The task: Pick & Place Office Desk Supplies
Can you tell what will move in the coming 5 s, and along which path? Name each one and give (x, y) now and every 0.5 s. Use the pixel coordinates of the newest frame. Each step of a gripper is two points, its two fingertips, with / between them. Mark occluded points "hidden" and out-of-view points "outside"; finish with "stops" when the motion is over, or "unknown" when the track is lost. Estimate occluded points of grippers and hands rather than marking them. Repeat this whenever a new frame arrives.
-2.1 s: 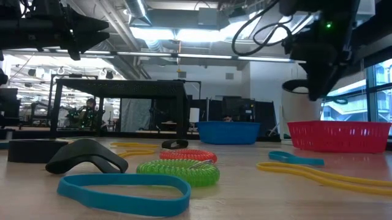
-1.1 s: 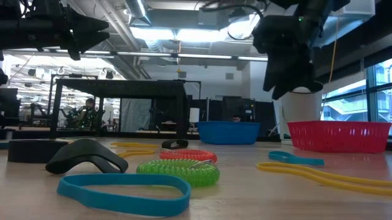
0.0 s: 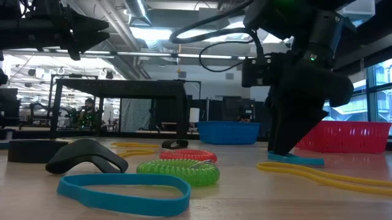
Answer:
teal rubber band: (296, 159) (296, 159) (258, 102) (219, 45) (216, 13) (276, 62) (309, 99) hidden hidden hidden hidden
robot's right gripper: (280, 166)/(274, 162) (278, 166)/(275, 163) (251, 131)/(251, 131) (209, 18)/(210, 18) outside (278, 66)/(278, 66) (306, 96)/(307, 96) (330, 117)/(330, 116) (326, 119)/(335, 115) (293, 94)/(306, 93) (214, 78)/(219, 80)

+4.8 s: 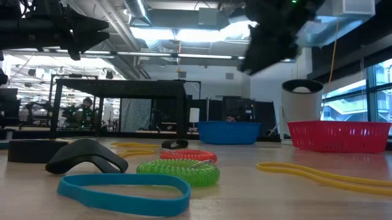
black rubber band: (175, 144) (175, 144) (175, 144) (171, 144) (168, 135) (174, 112) (188, 72) (218, 40) (260, 62) (314, 100) (324, 107)
robot's right gripper: (240, 71)/(247, 75) (187, 104)/(191, 104) (180, 131)/(182, 129) (168, 143)/(170, 139) (160, 148)/(163, 145) (167, 139)/(167, 139) (183, 74)/(183, 74) (209, 18)/(210, 19) (260, 68)/(260, 69) (318, 107)/(318, 107) (329, 114)/(333, 115)

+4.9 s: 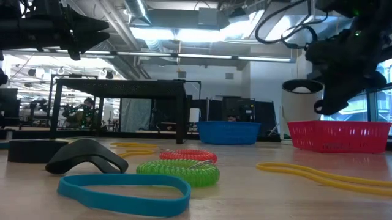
red spiral wrist coil: (188, 156) (188, 156) (188, 156) (188, 156) (188, 156) (188, 156) (188, 156) (188, 148) (188, 147) (189, 152) (190, 154)
robot's right gripper: (324, 112)/(327, 113) (327, 113)/(336, 114) (320, 111)/(331, 113) (264, 52)/(270, 61) (230, 32)/(234, 41) (215, 68)/(215, 75) (189, 121)/(188, 125) (189, 146)/(181, 145) (193, 148)/(187, 141) (216, 144)/(209, 137) (202, 137)/(200, 136)

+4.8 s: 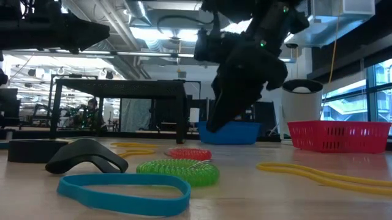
red spiral wrist coil: (189, 155) (192, 154) (194, 153) (189, 130) (169, 66) (174, 35) (224, 76) (230, 108) hidden hidden hidden
robot's right gripper: (211, 132)/(209, 131) (195, 143)/(194, 141) (192, 161)/(190, 154) (194, 157)/(194, 157) (162, 51)/(162, 52) (158, 29)/(158, 30) (225, 80)/(226, 80) (232, 109)/(233, 109) (226, 118)/(229, 118) (221, 116)/(231, 117) (216, 80)/(225, 85)

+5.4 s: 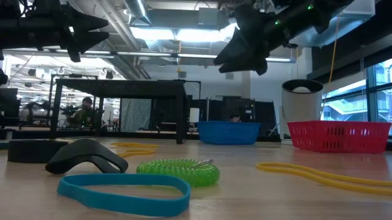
yellow rubber band: (61, 141) (61, 141) (61, 141) (61, 141) (104, 92) (146, 42) (177, 12) (190, 10) (203, 9) (207, 13) (211, 14)
robot's left gripper: (110, 35)/(109, 25) (119, 47)/(116, 36) (120, 78)/(113, 71) (57, 137)/(43, 137) (59, 155)/(46, 159) (118, 113)/(117, 114) outside outside (213, 4)/(214, 3) (219, 7)/(220, 6) (220, 7)/(220, 6)
robot's right gripper: (214, 63)/(219, 71) (215, 60)/(219, 67) (216, 62)/(220, 70) (217, 63)/(220, 70) (217, 63)/(220, 70) (217, 63)/(220, 70) (216, 62)/(220, 69) (210, 32)/(210, 43) outside/(207, 9) (205, 4)/(204, 17) (203, 9)/(203, 16)

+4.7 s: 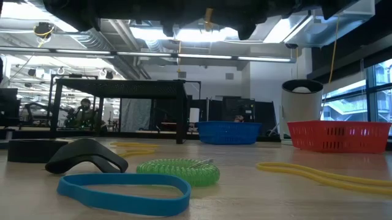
yellow rubber band: (209, 15) (212, 14) (216, 40) (227, 81) hidden hidden hidden hidden hidden hidden hidden
robot's left gripper: (220, 7)/(220, 6) (220, 5)/(220, 4) (210, 34)/(216, 29) (190, 56)/(197, 54) (189, 55)/(196, 53) (186, 57)/(192, 55) (131, 101)/(134, 101) (85, 121)/(76, 127) (91, 128)/(80, 131) (86, 143)/(73, 147) (98, 132)/(93, 134)
robot's right gripper: (203, 5)/(203, 17) (203, 13)/(203, 14) (212, 42)/(212, 43) (228, 81)/(229, 81) (231, 119)/(231, 119) (226, 120)/(234, 121) (217, 98)/(228, 103) (214, 85)/(223, 92) stops

